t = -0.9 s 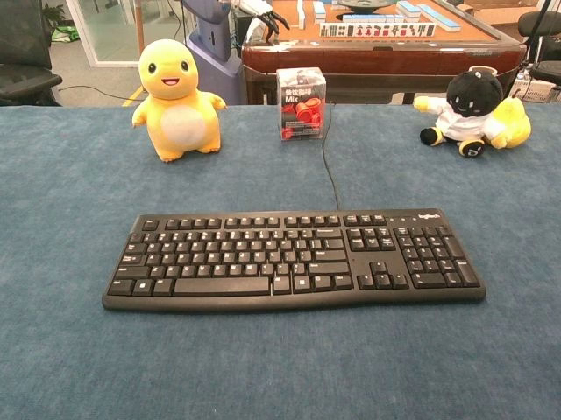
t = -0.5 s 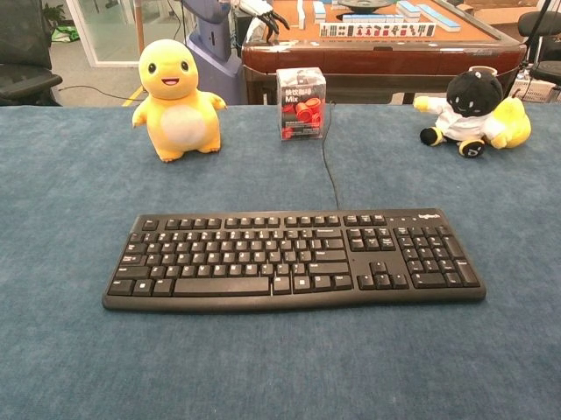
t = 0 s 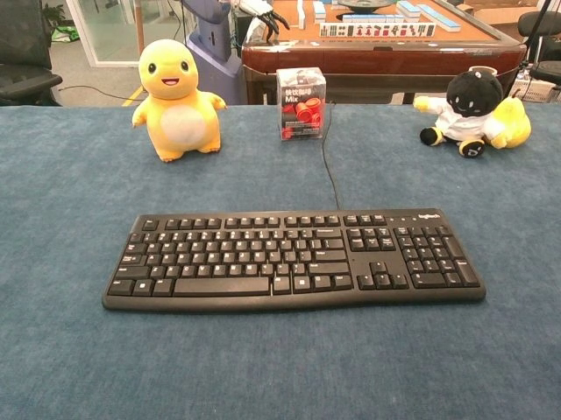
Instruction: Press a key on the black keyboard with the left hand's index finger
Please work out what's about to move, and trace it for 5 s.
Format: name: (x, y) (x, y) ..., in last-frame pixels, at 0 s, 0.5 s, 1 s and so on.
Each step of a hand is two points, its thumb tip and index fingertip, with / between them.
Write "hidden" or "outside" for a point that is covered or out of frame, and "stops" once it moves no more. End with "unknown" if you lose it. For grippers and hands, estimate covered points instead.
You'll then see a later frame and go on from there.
left robot hand: outside (21, 200)/(82, 171) (49, 229)/(109, 199) (71, 250)/(131, 222) (80, 270)/(134, 247) (82, 276)/(134, 256) (77, 279)/(131, 260) (75, 290)/(127, 270) (79, 294)/(128, 276) (34, 265)/(94, 236) outside

